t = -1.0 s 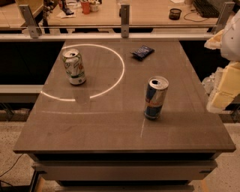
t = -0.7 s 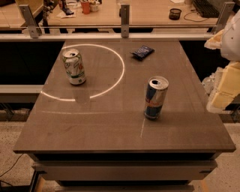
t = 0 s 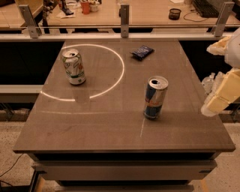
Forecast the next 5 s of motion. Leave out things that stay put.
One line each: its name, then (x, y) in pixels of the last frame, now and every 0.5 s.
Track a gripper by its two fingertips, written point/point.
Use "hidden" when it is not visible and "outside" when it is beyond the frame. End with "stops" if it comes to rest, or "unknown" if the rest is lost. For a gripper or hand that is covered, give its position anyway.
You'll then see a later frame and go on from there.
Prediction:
blue and silver Red Bull can: (155, 98) (155, 98) (155, 98) (155, 98) (155, 98) (155, 98) (155, 98) (154, 99) (156, 98) (166, 86) (175, 75)
robot gripper: (205, 112)/(208, 49) (192, 115)/(198, 55) (179, 117)/(189, 61) (167, 119)/(179, 63) (158, 119)/(171, 64) (152, 116)/(165, 66) (145, 111)/(157, 71) (145, 103)/(152, 78) (146, 98)/(151, 80) (156, 85)/(161, 68) (165, 72)/(170, 57)

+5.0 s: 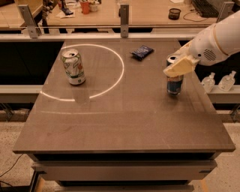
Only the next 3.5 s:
blue and silver Red Bull can: (175, 75) (179, 64) (178, 54) (170, 46) (162, 44) (157, 44) (154, 45) (151, 45)
robot gripper: (165, 72)/(170, 57) (170, 58)/(175, 47) (170, 47)/(175, 37) (162, 38)/(168, 30) (155, 36)/(161, 28) (150, 37)/(155, 29) (147, 39)/(152, 30) (144, 40)/(150, 31)

